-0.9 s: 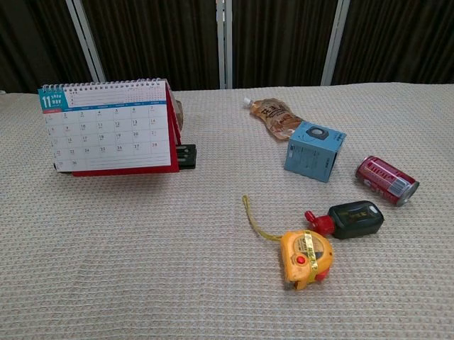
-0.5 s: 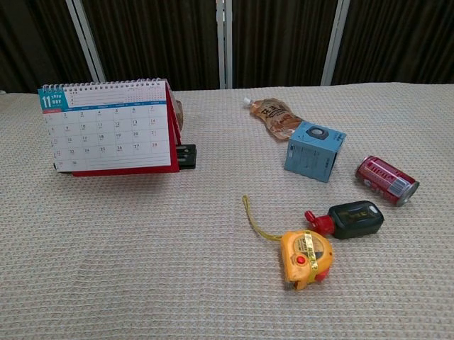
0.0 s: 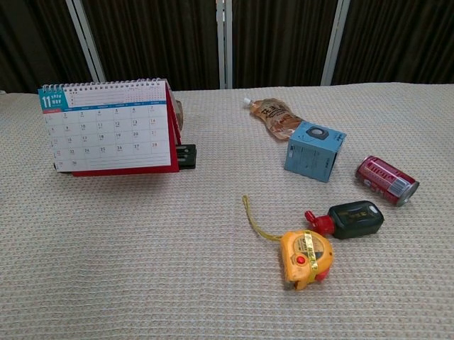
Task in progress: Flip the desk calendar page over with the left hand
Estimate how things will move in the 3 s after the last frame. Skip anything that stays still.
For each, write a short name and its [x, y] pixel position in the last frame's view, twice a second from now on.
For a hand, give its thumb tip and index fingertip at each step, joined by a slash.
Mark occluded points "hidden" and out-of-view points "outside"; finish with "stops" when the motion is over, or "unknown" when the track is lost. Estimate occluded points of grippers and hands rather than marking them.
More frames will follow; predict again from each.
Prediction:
white November calendar page: [108, 127] [108, 127] [108, 125] [106, 116] [99, 108] [108, 61] [116, 95]
left robot hand: outside [2, 180]/[37, 157] [25, 177]/[57, 158] [45, 162]/[77, 154] [48, 150]/[81, 154] [49, 119]/[79, 123] [43, 98]/[70, 68]

